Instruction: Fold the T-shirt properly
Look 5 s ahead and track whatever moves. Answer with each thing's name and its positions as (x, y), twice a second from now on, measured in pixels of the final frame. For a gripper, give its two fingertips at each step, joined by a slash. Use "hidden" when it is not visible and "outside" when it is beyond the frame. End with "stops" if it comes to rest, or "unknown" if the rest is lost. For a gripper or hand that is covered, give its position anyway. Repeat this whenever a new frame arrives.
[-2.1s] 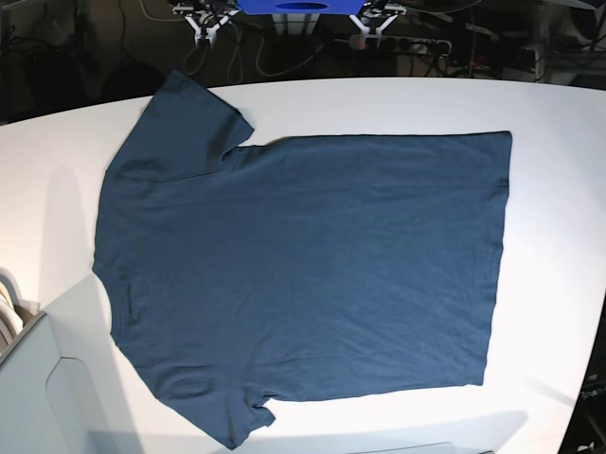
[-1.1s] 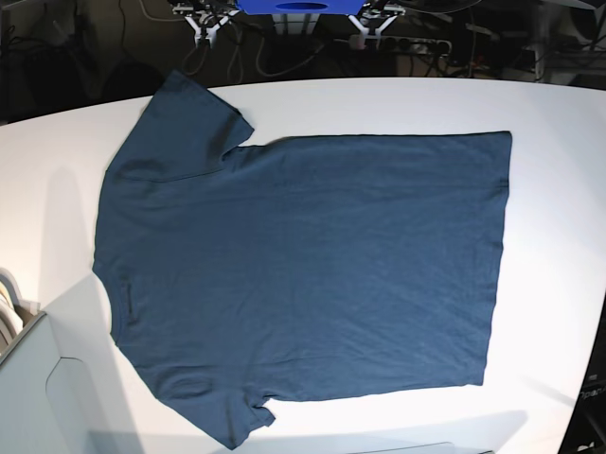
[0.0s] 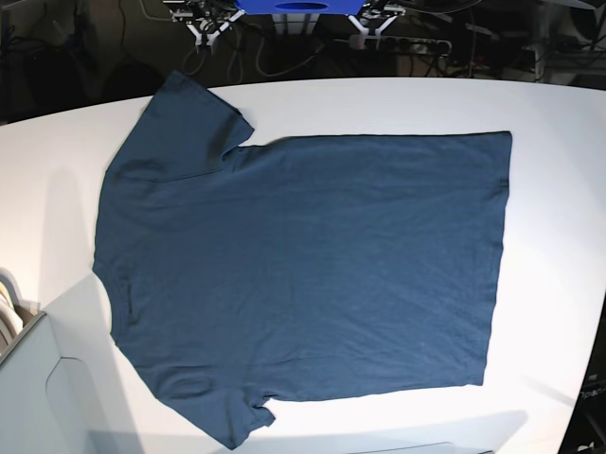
robot's left gripper: (365, 9)/(365, 9) (365, 9)/(365, 9) (365, 9)/(365, 9) (365, 9)/(365, 9) (365, 9)/(365, 9) (365, 9)/(365, 9) (371, 5)/(371, 5) (392, 14)/(392, 14) (398, 11)/(398, 11) (399, 13)/(399, 13) (418, 20)/(418, 20)
robot's right gripper: (213, 19)/(212, 19) (213, 19)/(212, 19) (213, 19)/(212, 19) (213, 19)/(212, 19) (213, 19)/(212, 19) (213, 18)/(212, 18) (208, 6)/(207, 6) (198, 7)/(197, 7) (191, 7)/(190, 7) (185, 10)/(184, 10) (179, 15)/(178, 15)

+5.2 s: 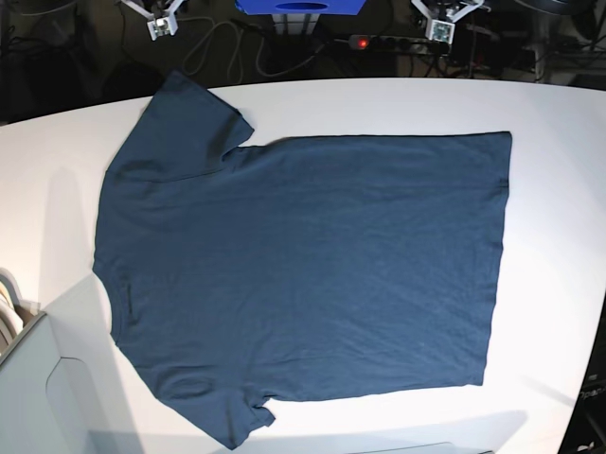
dark blue T-shirt: (290, 263) (290, 263) (290, 263) (290, 263) (290, 263) (290, 263) (290, 264) (290, 262) (290, 258) (289, 251) (291, 266)
robot's left gripper: (438, 33)/(431, 31) (513, 89)/(489, 91) (539, 129)/(515, 140) (529, 129)/(508, 142) (510, 138)/(509, 139) (509, 138)/(508, 139) (509, 136)/(508, 136) (509, 135)/(508, 136) (510, 134)/(509, 135) (510, 123)/(509, 123) (514, 153)/(512, 153)
robot's right gripper: (173, 23)/(173, 23) (177, 63)/(145, 71) (188, 78)/(154, 86) (188, 83)/(154, 91) (188, 89)/(153, 97) (182, 119)/(149, 126) (160, 128)/(128, 133) (156, 130)/(155, 130) (151, 140)/(150, 140) (129, 125)/(127, 125) (126, 164)/(125, 165)

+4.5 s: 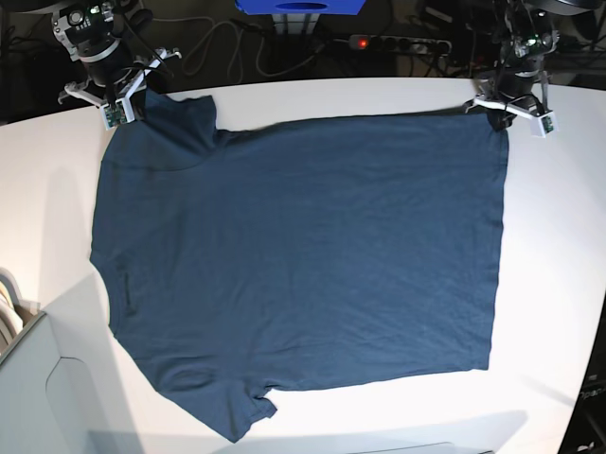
dark blue T-shirt: (289, 251) (291, 266) (293, 282) (295, 298) stops
robot's left gripper: (510, 123)/(509, 123) (514, 153)/(512, 153) (519, 200)/(518, 201) (524, 240)/(523, 241) (517, 245)/(516, 246) (520, 250)/(519, 251) (532, 246)/(513, 261) (522, 203)/(504, 217) (513, 205)/(507, 210) stops
robot's right gripper: (129, 125)/(127, 125) (126, 164)/(125, 165) (125, 252)/(124, 253) (135, 296)/(134, 296) (139, 313)/(138, 314) (139, 312)/(138, 313) (147, 300)/(117, 308) (130, 261)/(99, 270) (99, 246)/(69, 252) (98, 249)/(72, 251) (97, 239)/(96, 240)

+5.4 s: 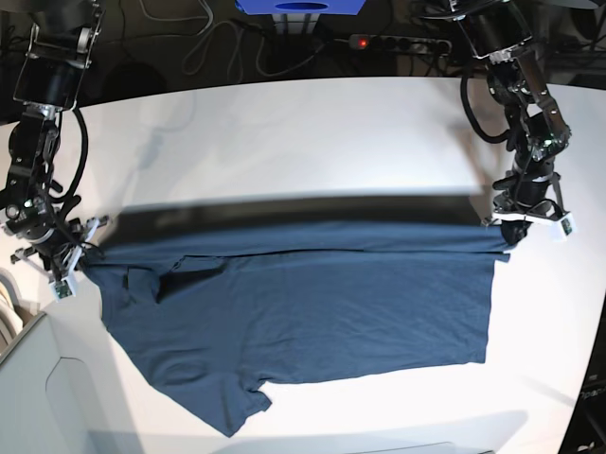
dark blue T-shirt: (290, 305) (295, 320) (289, 298) (291, 298) (292, 284) (289, 254) (287, 214) (287, 205) stops
robot's left gripper: (528, 238)/(526, 239) (540, 256)/(539, 257) (531, 223)/(529, 224) (531, 222)/(530, 223) (529, 211)/(528, 212) (524, 168)/(522, 168) (512, 113)/(511, 113) (507, 102)/(505, 103) (540, 105)/(515, 116) (556, 226)/(531, 240) (538, 265)/(516, 281)
robot's right gripper: (75, 275)/(73, 275) (82, 313)/(81, 314) (77, 277)/(75, 278) (71, 272)/(70, 272) (79, 255)/(77, 256) (76, 195)/(75, 195) (77, 146)/(76, 146) (86, 133)/(63, 142) (58, 157)/(27, 167) (68, 209)/(35, 216) (88, 214)/(56, 224)

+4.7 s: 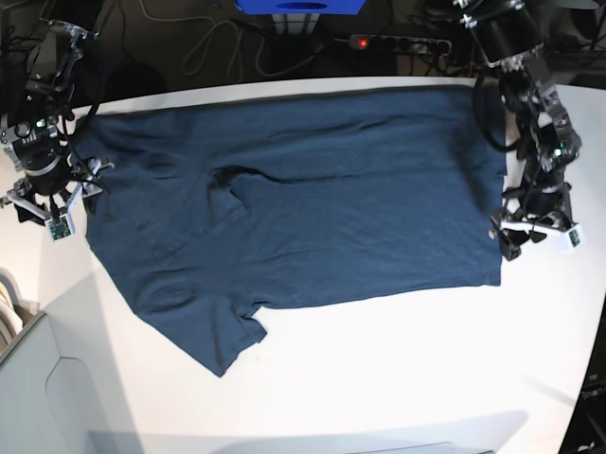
dark blue T-shirt: (287, 205) (287, 205) (287, 205) (287, 205) (287, 205) (289, 202) (291, 199) (292, 191) (288, 177) (283, 172) (283, 172)
robot's left gripper: (545, 239)/(523, 255) (524, 281)/(501, 295) (511, 280)/(491, 289) (502, 283)/(501, 283) (503, 276)/(502, 276) (503, 273)/(502, 273) (507, 266)/(506, 266) (511, 265)/(510, 265) (511, 223)/(510, 224) (505, 202)/(489, 208) (503, 203)/(488, 210)
robot's right gripper: (79, 222)/(46, 231) (88, 212)/(56, 221) (88, 219)/(56, 227) (115, 300)/(85, 308) (144, 330)/(116, 332) (147, 312)/(131, 314) (131, 318)/(129, 319) (108, 285)/(106, 286) (107, 243)/(105, 243) (111, 231)/(83, 236) (113, 248)/(73, 255)

